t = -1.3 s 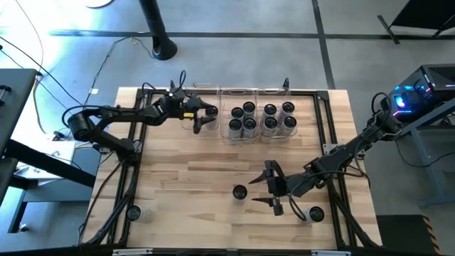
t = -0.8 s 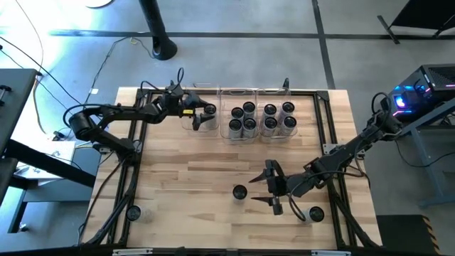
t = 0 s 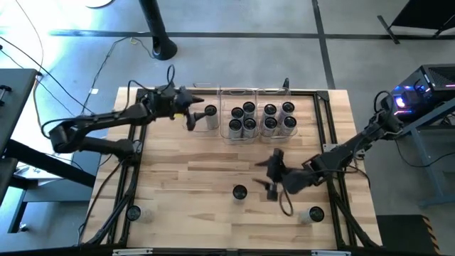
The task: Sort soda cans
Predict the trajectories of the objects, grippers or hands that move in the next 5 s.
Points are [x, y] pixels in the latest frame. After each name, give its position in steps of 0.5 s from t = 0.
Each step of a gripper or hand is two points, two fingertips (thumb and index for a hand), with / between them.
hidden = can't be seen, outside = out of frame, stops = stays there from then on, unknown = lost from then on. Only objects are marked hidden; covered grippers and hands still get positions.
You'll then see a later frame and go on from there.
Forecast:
robot's left gripper: [205, 101]/[209, 113] [204, 128]/[208, 139] [204, 139]/[209, 150] [204, 139]/[209, 151] [196, 146]/[199, 160] [195, 173]/[199, 185] [149, 187]/[157, 201] [135, 203]/[146, 216] [134, 207]/[145, 221] [128, 211]/[136, 225] [138, 188]/[141, 200]
robot's right gripper: [252, 179]/[255, 165] [245, 155]/[246, 153] [238, 141]/[238, 141] [236, 138]/[236, 138] [254, 144]/[254, 144] [256, 151]/[256, 151] [256, 149]/[256, 149] [256, 149]/[256, 149] [255, 154]/[255, 154] stops

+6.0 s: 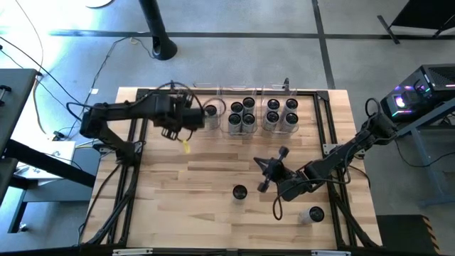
robot's left gripper: [185, 105]/[180, 116] [180, 106]/[173, 116] [189, 110]/[181, 118] [193, 110]/[184, 118] [198, 106]/[189, 114] [199, 105]/[191, 115] [192, 104]/[190, 117] [198, 112]/[197, 125] [199, 114]/[198, 128] [203, 116]/[202, 129] [198, 116]/[192, 127]

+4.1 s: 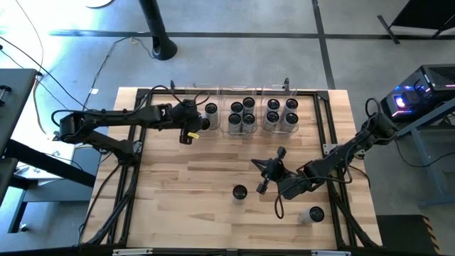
hand on the left: outside outside outside outside outside outside outside [169, 255]/[167, 245] [173, 254]/[173, 240] stops
robot's left gripper: [201, 114]/[199, 128] [204, 115]/[202, 129] [198, 116]/[192, 125] [199, 115]/[193, 123] [199, 114]/[194, 122] [196, 117]/[190, 125] [199, 112]/[192, 120] [192, 107]/[188, 116] stops

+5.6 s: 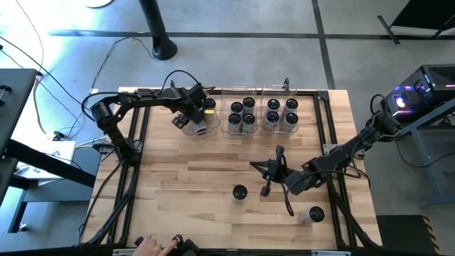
silver can with black top: [210, 111] [210, 112] [209, 110] [208, 108] [208, 107] [206, 107] [205, 106] [204, 106] [202, 106] [196, 107] [195, 108]
clear plastic bin: [200, 112] [200, 112] [199, 112] [199, 111] [199, 111] [199, 110] [198, 111] [197, 111] [195, 111] [188, 113] [188, 113]
hand on the left: [176, 252]/[177, 240] [174, 254]/[176, 242] [171, 255]/[171, 243] [170, 255]/[170, 242] [169, 255]/[168, 245] [166, 255]/[164, 249] [165, 255]/[164, 245] [165, 255]/[164, 242] [164, 255]/[162, 244] outside outside
robot's left gripper: [198, 110]/[190, 119] [198, 110]/[190, 118] [193, 110]/[188, 118] [193, 110]/[187, 120] [192, 112]/[188, 119] [191, 112]/[189, 117] [192, 111]/[188, 118] [191, 111]/[187, 122] [189, 111]/[186, 120] [183, 112]/[181, 121] [185, 110]/[184, 120]

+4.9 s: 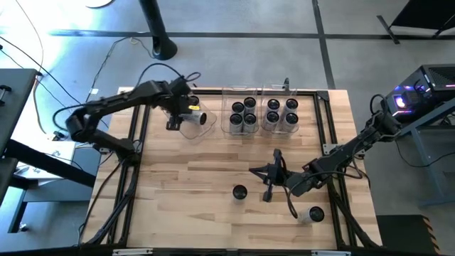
silver can with black top: [195, 117] [199, 122] [201, 141] [210, 146] [211, 141] [217, 142] [233, 146] [217, 159] [202, 168] [200, 171] [199, 173]
robot's left gripper: [185, 110]/[183, 119] [196, 118]/[194, 129] [207, 136]/[203, 148] [214, 142]/[213, 154] [213, 137]/[214, 148] [215, 138]/[218, 149] [210, 143]/[214, 158] [189, 140]/[197, 152] [178, 140]/[186, 153] [178, 147]/[185, 160] [180, 163]/[184, 177]
robot's right gripper: [249, 170]/[249, 170] [240, 171]/[240, 168] [229, 164]/[228, 146] [211, 157]/[212, 140] [211, 151]/[213, 135] [205, 149]/[208, 133] [216, 145]/[219, 133] [212, 174]/[210, 161] [187, 176]/[187, 165] [187, 175]/[188, 165] [187, 182]/[187, 166]

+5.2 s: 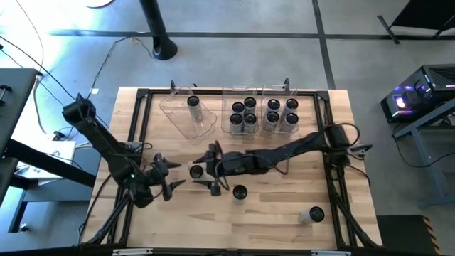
silver can with black top: [198, 174] [198, 175] [200, 177] [205, 184] [204, 188] [207, 189] stops
robot's left gripper: [181, 166]/[186, 180] [191, 175]/[196, 189] [196, 174]/[201, 189] [199, 183]/[202, 198] [201, 185]/[203, 201] [201, 192]/[203, 208] [202, 191]/[204, 209] [188, 134]/[197, 147] [182, 94]/[194, 102] [190, 98]/[200, 106] [195, 101]/[202, 108]
robot's right gripper: [193, 181]/[193, 164] [213, 189]/[212, 174] [209, 178]/[209, 167] [211, 163]/[214, 152] [214, 183]/[213, 171] [212, 170]/[214, 158] [233, 167]/[235, 155] [248, 172]/[252, 161] [249, 176]/[253, 165] stops

